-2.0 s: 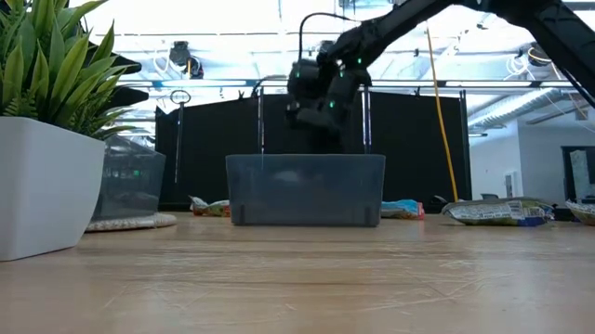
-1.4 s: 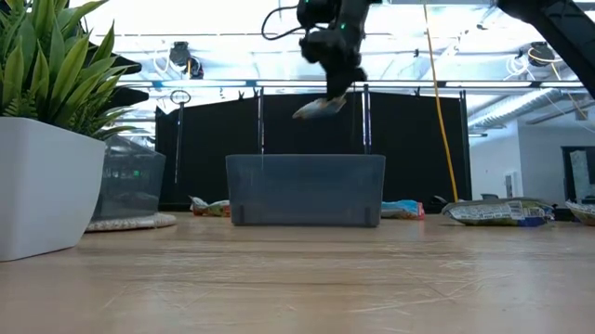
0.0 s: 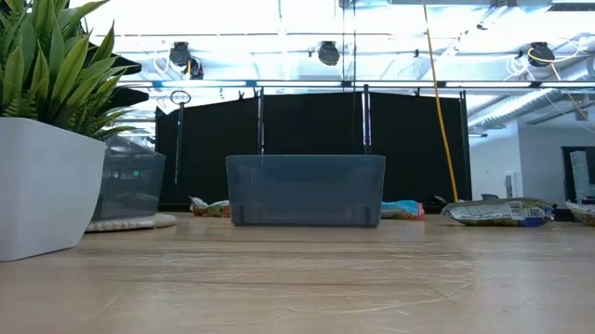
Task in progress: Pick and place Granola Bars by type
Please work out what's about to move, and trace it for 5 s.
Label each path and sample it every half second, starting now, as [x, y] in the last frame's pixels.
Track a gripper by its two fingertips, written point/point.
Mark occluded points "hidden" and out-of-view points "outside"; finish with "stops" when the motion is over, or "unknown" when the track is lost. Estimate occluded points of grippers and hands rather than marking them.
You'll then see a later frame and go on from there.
robot's right gripper: outside outside outside outside outside outside outside outside outside outside outside/[420, 29]

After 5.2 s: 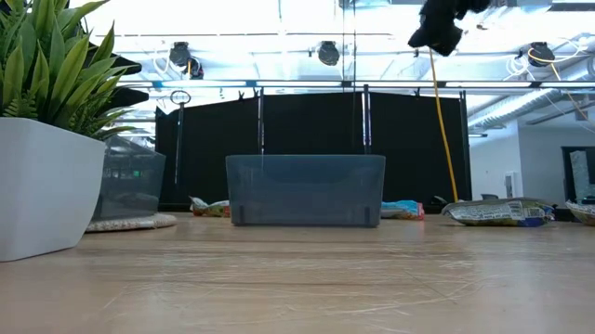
blue and yellow granola bar: [498, 212] [498, 212] [498, 212] [498, 212] [498, 212] [498, 212] [500, 212] [488, 160] [456, 87] [402, 72] [321, 85]
robot's right gripper: [416, 18]/[407, 43] [469, 101]/[455, 111] [466, 123]/[448, 126] [503, 165]/[484, 174] [525, 200]/[502, 204] [535, 217]/[514, 218] [527, 217]/[521, 217] [517, 167]/[516, 168] [477, 92]/[477, 93] [399, 76]/[400, 76] [311, 84]/[312, 85]

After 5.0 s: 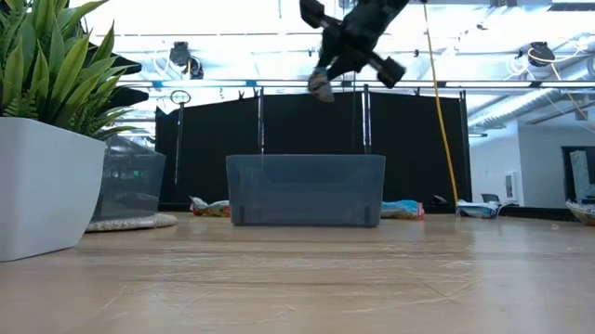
blue and yellow granola bar: [321, 85] [291, 116] [276, 147] [272, 166] [272, 174] [272, 186] [270, 208] stops
robot's right gripper: [311, 84]/[312, 85] [283, 118]/[283, 119] [264, 146]/[265, 147] [262, 157]/[262, 158] [259, 155]/[265, 160] [255, 151]/[270, 164] [249, 139]/[267, 156] [260, 87]/[274, 105] [311, 58]/[327, 78] [423, 102]/[441, 104] [463, 148]/[491, 143]

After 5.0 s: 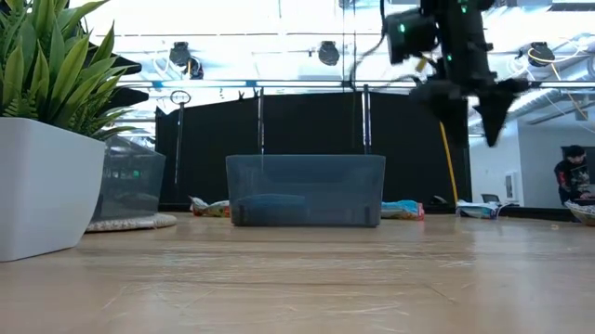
yellow and white granola bar: [591, 213] [591, 213] [591, 213] [591, 213] [593, 215] [585, 215] [571, 214] [561, 204] [525, 165] [485, 111] [463, 68]
robot's right gripper: [463, 148]/[491, 143] [515, 179]/[548, 165] [559, 202]/[593, 183] [570, 213]/outside [585, 213]/outside outside [539, 205]/[539, 205] [535, 185]/[535, 185] [506, 142]/[506, 142] [460, 85]/[460, 85] [443, 49]/[443, 49]

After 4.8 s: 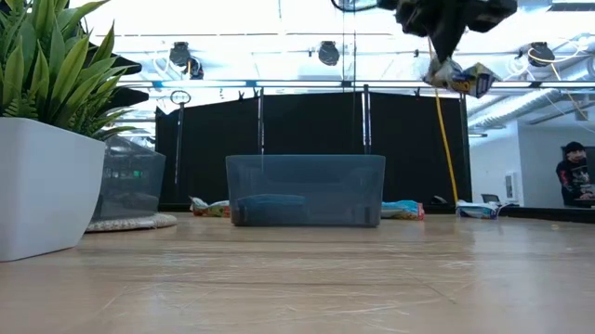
yellow and white granola bar: [461, 78] [465, 52] [363, 69] [344, 108] [324, 147] [317, 180] [319, 194] stops
robot's right gripper: [447, 62]/[447, 62] [448, 36]/[448, 36] [362, 48]/[362, 48] [340, 93]/[340, 93] [315, 118]/[315, 118] [311, 156]/[311, 156] [311, 168]/[312, 169] [306, 149]/[324, 161] [342, 110]/[357, 122] [405, 149]/[422, 156] [427, 162]/[446, 166]

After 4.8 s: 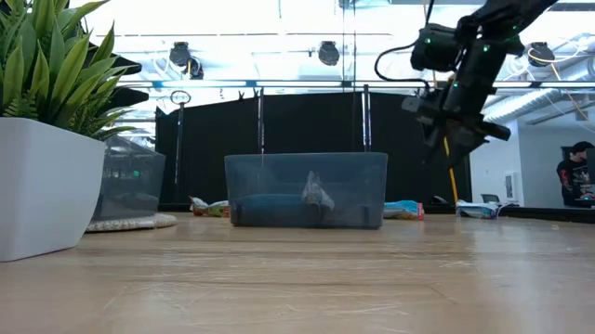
blue and white granola bar: [479, 210] [479, 210] [479, 210] [479, 210] [478, 209] [464, 189] [437, 143] [410, 97] [382, 54] [350, 25] [314, 22]
robot's right gripper: [421, 159]/[440, 164] [440, 170]/[460, 173] [461, 188]/[483, 189] [473, 205]/[495, 206] [471, 211]/[484, 211] [465, 202]/[468, 202] [436, 150]/[438, 151] [402, 95]/[404, 96] [376, 52]/[377, 54] [343, 19]/[344, 21] [305, 11]/[307, 13]

